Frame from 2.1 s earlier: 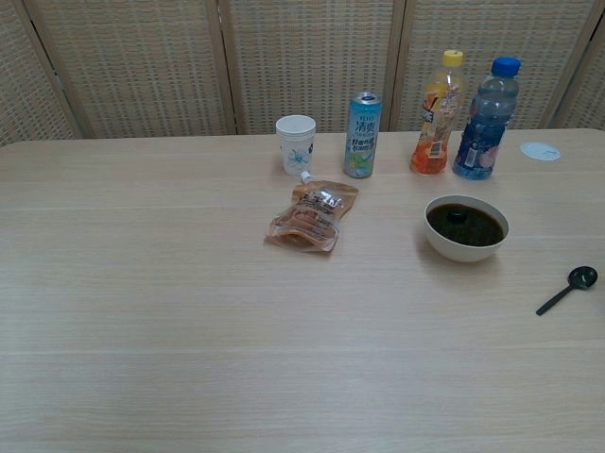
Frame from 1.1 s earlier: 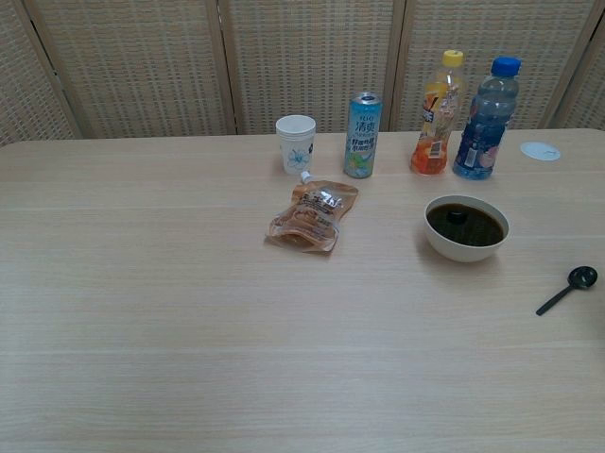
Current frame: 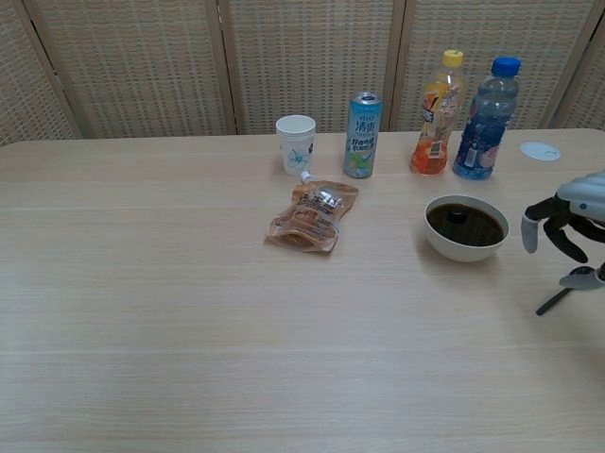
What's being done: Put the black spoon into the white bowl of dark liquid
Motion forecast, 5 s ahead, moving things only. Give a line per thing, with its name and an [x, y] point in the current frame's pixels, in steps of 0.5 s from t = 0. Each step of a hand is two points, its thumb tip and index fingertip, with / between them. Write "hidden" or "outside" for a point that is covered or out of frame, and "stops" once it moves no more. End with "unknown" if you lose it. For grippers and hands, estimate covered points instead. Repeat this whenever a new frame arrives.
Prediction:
black plastic spoon: [570, 288] [570, 288] [570, 288] [570, 288] [570, 288] [570, 288] [570, 288] [568, 287] [562, 284] [556, 276] [538, 250]
five-fingered robot hand: [561, 282]/[531, 251] [531, 285]/[514, 272] [530, 298]/[513, 285] [534, 306]/[519, 294] [541, 310]/[527, 300] [546, 311]/[535, 303] [546, 312]/[538, 305] [545, 311]/[539, 306] [545, 310]/[540, 306] [539, 299]/[533, 298] [518, 262]/[512, 265]

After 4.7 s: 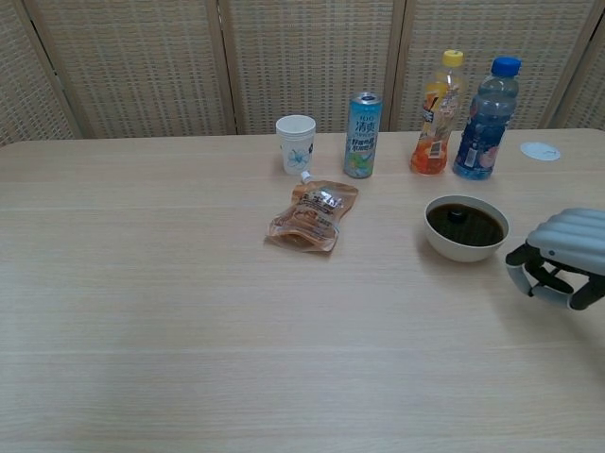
black plastic spoon: [555, 272] [527, 236] [470, 194] [443, 207] [456, 221] [461, 216] [463, 219] [458, 216] [443, 215] [459, 223] [451, 217]
five-fingered robot hand: [534, 292]/[528, 293] [507, 242]/[501, 245] [447, 178]/[441, 184] [421, 189]/[415, 193] [434, 204]/[428, 209] [440, 198]/[435, 202] [442, 201]/[437, 205] [437, 198]/[433, 202] [423, 196]/[418, 200] [440, 206]/[435, 210] [430, 199]/[425, 203]

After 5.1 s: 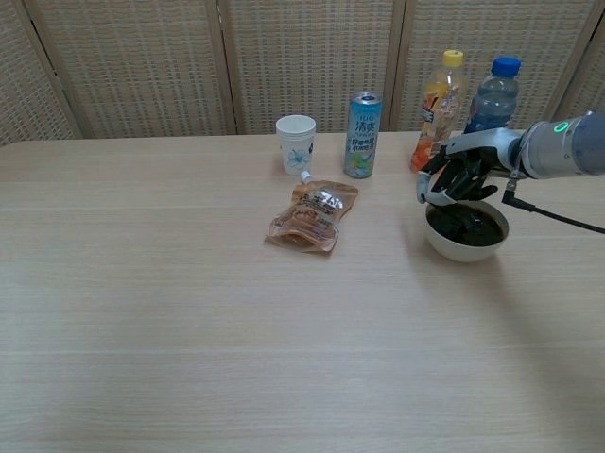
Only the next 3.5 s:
black plastic spoon: [447, 215] [459, 221] [450, 224] [447, 226] [462, 230] stops
five-fingered robot hand: [426, 197]/[422, 201] [439, 203]/[434, 208] [430, 207]/[425, 211] [424, 218]/[415, 210] [440, 229]/[420, 202] [466, 195]/[443, 160] [504, 154]/[481, 112] outside

